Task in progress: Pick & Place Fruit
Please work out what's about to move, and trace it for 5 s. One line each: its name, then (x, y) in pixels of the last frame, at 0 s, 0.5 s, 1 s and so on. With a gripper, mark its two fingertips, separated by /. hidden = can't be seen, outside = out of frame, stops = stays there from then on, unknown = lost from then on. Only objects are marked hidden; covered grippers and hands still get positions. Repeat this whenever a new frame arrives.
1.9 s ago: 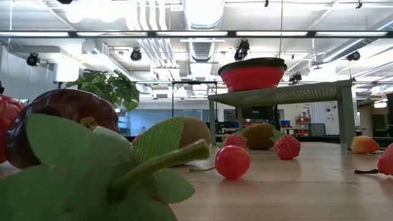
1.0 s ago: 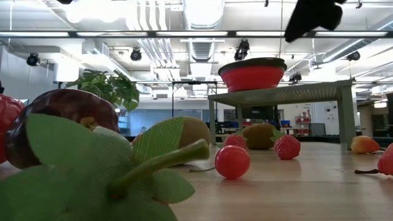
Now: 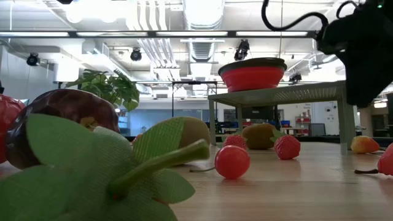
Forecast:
yellow-orange strawberry: (365, 145) (365, 145) (365, 145) (366, 145) (360, 138) (305, 77) (270, 35) (265, 35) (269, 52) hidden hidden
robot's right gripper: (352, 106)/(362, 109) (366, 120)/(375, 120) (357, 133)/(369, 133) (358, 150)/(373, 151) (359, 148)/(365, 148) (300, 79)/(303, 83) (262, 32)/(265, 36) (262, 37)/(264, 38) (265, 54)/(268, 56) (264, 69)/(267, 70) (266, 74)/(271, 75)

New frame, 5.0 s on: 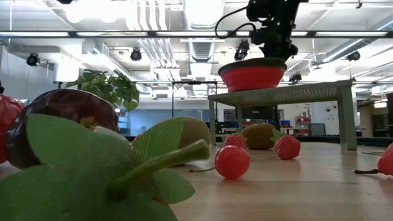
red strawberry: (287, 147) (287, 147) (287, 147) (287, 147) (287, 147) (287, 147) (287, 147) (287, 147) (285, 147) (276, 134) (252, 88)
robot's right gripper: (266, 74)/(271, 75) (261, 52)/(266, 56) (251, 23)/(252, 28) (261, 10)/(261, 13) (273, 49)/(273, 54) (279, 87)/(271, 92) (284, 113)/(271, 116) (287, 137)/(276, 135) (293, 165)/(282, 159) (277, 137)/(273, 136) (258, 103)/(254, 104)

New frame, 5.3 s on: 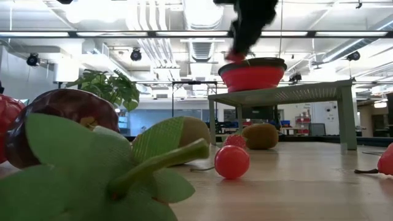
red strawberry: (236, 56) (236, 21) (244, 49) hidden hidden hidden hidden hidden hidden hidden hidden
robot's right gripper: (234, 53)/(232, 58) (234, 20)/(235, 25) (240, 51)/(242, 53) (241, 70)/(244, 72) (242, 59)/(246, 63) (246, 32)/(248, 37) (273, 16)/(272, 18) (281, 8)/(281, 8) (298, 5)/(298, 5) (327, 14)/(327, 14) (342, 12)/(342, 12)

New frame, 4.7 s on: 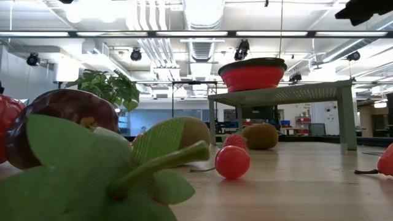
robot's left gripper: outside outside (120, 4)/outside (116, 51)/(104, 44) (106, 85)/(96, 79) (97, 112)/(85, 109) (90, 130)/(75, 127) (93, 127)/(71, 123) (106, 135)/(84, 133) (101, 148)/(79, 148) (101, 141)/(85, 140)

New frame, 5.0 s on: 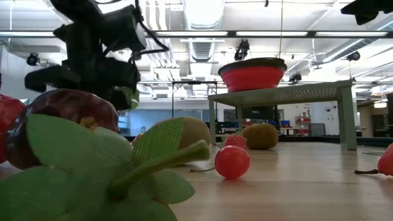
small red fruit: hidden hidden (188, 34) (219, 2) (229, 38) (232, 58) hidden hidden hidden hidden hidden
robot's left gripper: (101, 141)/(85, 140) (148, 87)/(137, 81) (199, 39)/(194, 34) outside (232, 39)/(236, 39) (230, 62)/(234, 63) (230, 63)/(233, 65) (231, 46)/(234, 48) (198, 14)/(190, 7) outside outside

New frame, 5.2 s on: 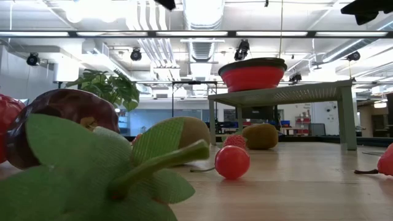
brown kiwi: (178, 141) (178, 141) (178, 141) (179, 141) (182, 141) (181, 141) (179, 141) (180, 141) (194, 128) (204, 72) (216, 35)
dark red apple: (63, 134) (63, 134) (63, 134) (63, 134) (63, 134) (58, 133) (17, 134) stops
robot's left gripper: (168, 10)/outside (172, 67)/(159, 54) (175, 79)/(180, 62) (172, 99)/(185, 78) (161, 140)/(173, 128) (162, 147)/(159, 149) (174, 140)/(150, 151) (182, 134)/(154, 148) (191, 129)/(172, 139) (201, 74)/(190, 74) (210, 43)/(207, 34)
robot's right gripper: (342, 11)/(342, 11) (342, 11)/(342, 11) (342, 11)/(342, 11) (342, 11)/(342, 11) (342, 11)/(342, 11) (342, 11)/(342, 11) (342, 11)/(342, 11) (342, 11)/(342, 11) (342, 11)/(342, 11) (340, 5)/(340, 5) outside

